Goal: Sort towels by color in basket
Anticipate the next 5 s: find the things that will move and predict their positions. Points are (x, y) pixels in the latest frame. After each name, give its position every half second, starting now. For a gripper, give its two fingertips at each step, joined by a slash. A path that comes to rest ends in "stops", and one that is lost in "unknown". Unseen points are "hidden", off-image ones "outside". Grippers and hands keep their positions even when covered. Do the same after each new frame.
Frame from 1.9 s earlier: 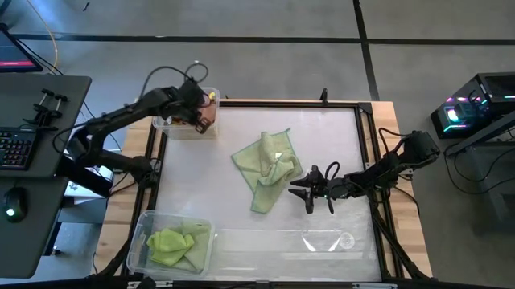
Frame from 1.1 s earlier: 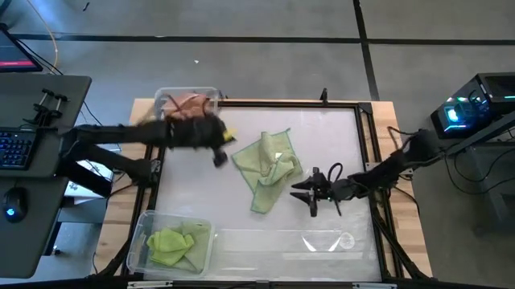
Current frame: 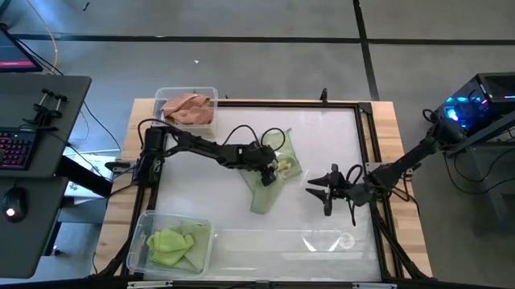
pale green towel with tag: (268, 168) (272, 177) (275, 186) (279, 195) (278, 197) (277, 198) (276, 199) (277, 196) (278, 196) (281, 198) (284, 200)
robot's left gripper: (269, 161)/(273, 171) (277, 180)/(277, 181) (290, 190)/(290, 191) (275, 175)/(276, 180) (254, 164)/(258, 171) (269, 179)/(271, 185) (269, 176)/(270, 181) (271, 181)/(272, 184) (274, 185)/(275, 188) (283, 201)/(283, 205) (275, 191)/(275, 194)
robot's right gripper: (306, 189)/(308, 182) (306, 193)/(306, 186) (302, 210)/(300, 201) (286, 197)/(287, 185) (276, 189)/(279, 178) (277, 196)/(279, 185) (291, 222)/(287, 210) (288, 228)/(285, 220) (290, 199)/(290, 198) (293, 176)/(293, 175) (293, 184)/(294, 184)

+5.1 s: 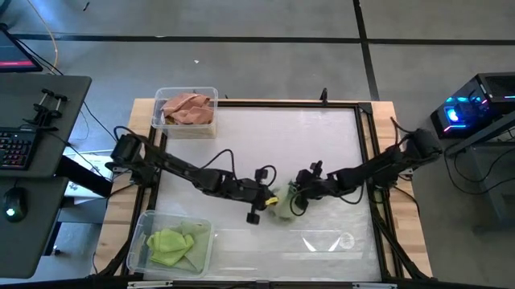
robot's left gripper: (277, 198)/(277, 201) (278, 209)/(278, 209) (279, 195)/(279, 196) (281, 197)/(281, 197) (277, 200)/(277, 200) (278, 200)/(278, 200) (280, 200)/(280, 200) (280, 200)/(280, 200) (277, 200)/(277, 200) (281, 206)/(278, 213) (277, 191)/(275, 203)
robot's right gripper: (293, 185)/(293, 184) (293, 190)/(293, 189) (288, 200)/(288, 200) (288, 200)/(288, 199) (291, 201)/(292, 195) (315, 207)/(317, 202) (290, 199)/(291, 194) (285, 211)/(284, 198) (286, 205)/(286, 204) (279, 202)/(279, 202) (277, 197)/(278, 196)

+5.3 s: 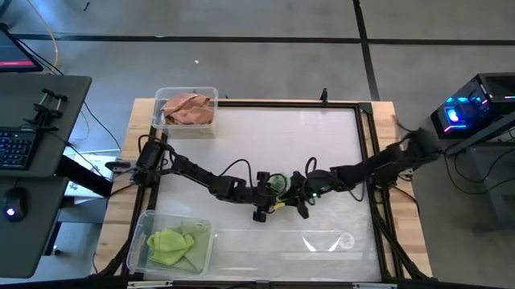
pale green towel with tag: (281, 191) (274, 200) (218, 222) (185, 237) (181, 244) (184, 244) (177, 245) stops
robot's left gripper: (275, 193)/(274, 202) (275, 201)/(275, 202) (221, 221)/(221, 221) (169, 256)/(169, 256) (194, 237)/(195, 240) (185, 222)/(191, 234) (174, 236)/(179, 245) (180, 236)/(185, 242) (166, 236)/(173, 245) (185, 246)/(188, 253) (191, 241)/(193, 248)
robot's right gripper: (280, 203)/(280, 199) (292, 194)/(293, 189) (292, 191)/(293, 186) (290, 186)/(292, 181) (290, 185)/(291, 180) (289, 188)/(291, 183) (289, 188)/(291, 183) (289, 188)/(291, 183) (289, 188)/(291, 183) (289, 190)/(290, 185) (258, 217)/(256, 212)

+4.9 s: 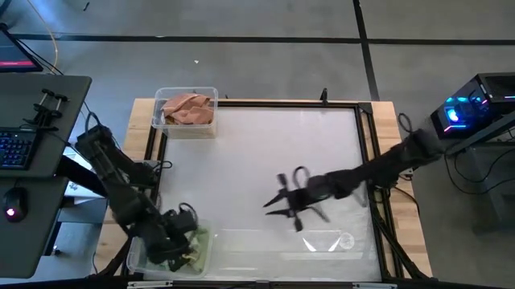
pale green towel with tag: (179, 247) (180, 245) (180, 246) (216, 237) (267, 181) (270, 178) (271, 174) (269, 168) (267, 168) (265, 167) (288, 157)
clear basket for green towels: (171, 246) (170, 246) (171, 243) (209, 238) (262, 184) (267, 179) (269, 175) (268, 170) (265, 169) (262, 169) (287, 158)
lime green towel: (167, 248) hidden (167, 246) (200, 240) (251, 189) (255, 185) (257, 184) (259, 180) (256, 179) (253, 178) (282, 170)
sage green towel: (189, 247) (189, 247) (190, 245) (226, 236) (277, 178) (282, 176) (282, 172) (281, 165) (278, 164) (274, 163) (295, 150)
robot's left gripper: (190, 247)/(192, 253) (193, 221)/(194, 228) (192, 209)/(192, 215) (219, 206)/(219, 207) (266, 157)/(267, 158) (278, 139)/(281, 145) (239, 152)/(241, 159) (231, 164)/(234, 170) (206, 148)/(210, 153) (215, 154)/(219, 160) (247, 166)/(249, 173)
robot's right gripper: (267, 213)/(265, 207) (251, 221)/(249, 216) (286, 217)/(284, 212) (301, 213)/(300, 207) (312, 207)/(311, 202) (298, 207)/(297, 201) (293, 197)/(293, 191) (326, 166)/(329, 162) (304, 195)/(305, 190) (293, 177)/(295, 172) (314, 159)/(316, 155)

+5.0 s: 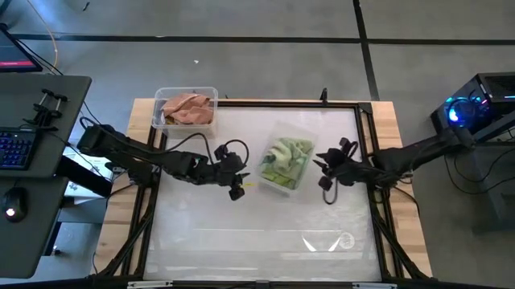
pale green towel with tag: (288, 157) (288, 156) (293, 153) (307, 143) (321, 132) (333, 120) (336, 113) (336, 113) (336, 115) (329, 113) (328, 110)
clear basket for green towels: (287, 158) (288, 158) (292, 156) (307, 145) (322, 135) (334, 124) (337, 119) (337, 117) (337, 118) (328, 114) (330, 116)
lime green towel: (282, 170) (282, 170) (286, 166) hidden hidden hidden hidden hidden (333, 130) (332, 126) hidden
robot's left gripper: (247, 166)/(249, 173) (247, 164)/(249, 170) (256, 166)/(259, 172) (259, 172)/(261, 179) (254, 176)/(257, 183) (255, 176)/(257, 183) (255, 176)/(257, 183) (251, 175)/(253, 181) stops
robot's right gripper: (314, 159)/(316, 155) (295, 192)/(294, 185) (280, 192)/(281, 180) (297, 184)/(298, 180) (326, 158)/(326, 156) (341, 147)/(341, 146) (345, 145)/(345, 140) (327, 138)/(331, 132) (312, 122)/(319, 116) (309, 121)/(313, 118) (327, 139)/(327, 137)

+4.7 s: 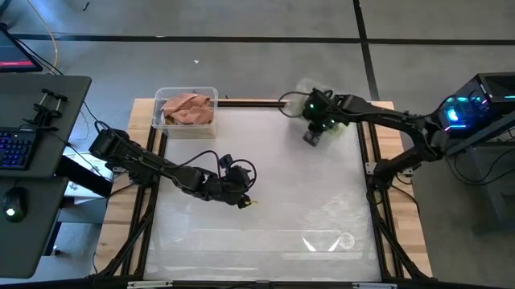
clear basket for green towels: (323, 112) (335, 119) (339, 115) stops
lime green towel: (331, 123) hidden hidden hidden hidden (345, 116) stops
robot's left gripper: (251, 172)/(254, 178) (251, 172)/(254, 178) (251, 172)/(254, 178) (251, 172)/(254, 178) (231, 149)/(234, 154) (228, 137)/(230, 141) (219, 132)/(220, 135) (210, 136)/(211, 139) (209, 139)/(209, 142) (203, 143)/(204, 146) (203, 151)/(203, 154)
robot's right gripper: (311, 131)/(312, 129) (334, 135)/(334, 133) (341, 129)/(340, 125) (341, 128)/(342, 122) (325, 152)/(325, 146) (326, 161)/(324, 154) (323, 159)/(323, 157) (328, 170)/(328, 170) stops

